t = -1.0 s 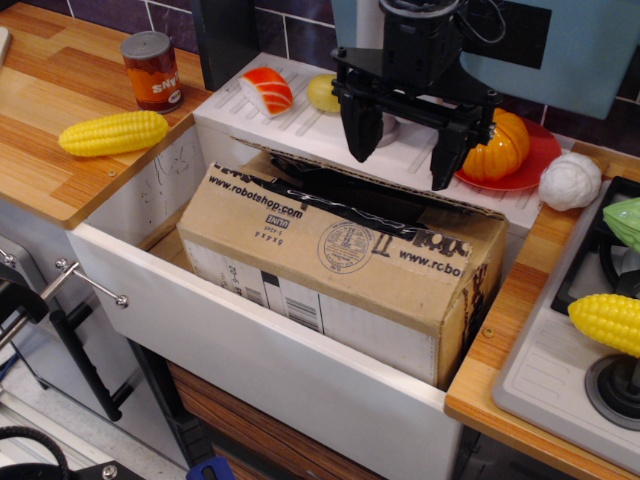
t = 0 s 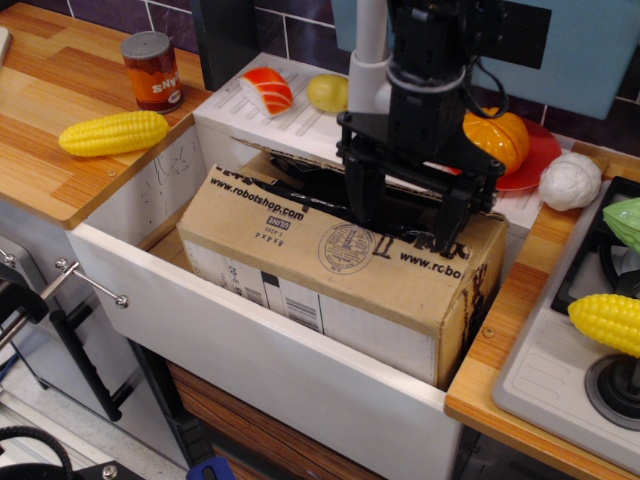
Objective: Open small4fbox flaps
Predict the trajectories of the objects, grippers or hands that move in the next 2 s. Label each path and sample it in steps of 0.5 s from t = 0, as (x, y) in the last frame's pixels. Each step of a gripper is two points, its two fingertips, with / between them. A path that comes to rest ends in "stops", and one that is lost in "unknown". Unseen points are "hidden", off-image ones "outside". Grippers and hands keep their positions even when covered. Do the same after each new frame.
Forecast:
small cardboard box: (343, 262) (343, 257) (345, 248) stops
black robot gripper: (364, 222)/(443, 251) (362, 197)/(436, 227) (366, 169)/(437, 197) (368, 160)/(437, 187) (370, 151)/(436, 176)

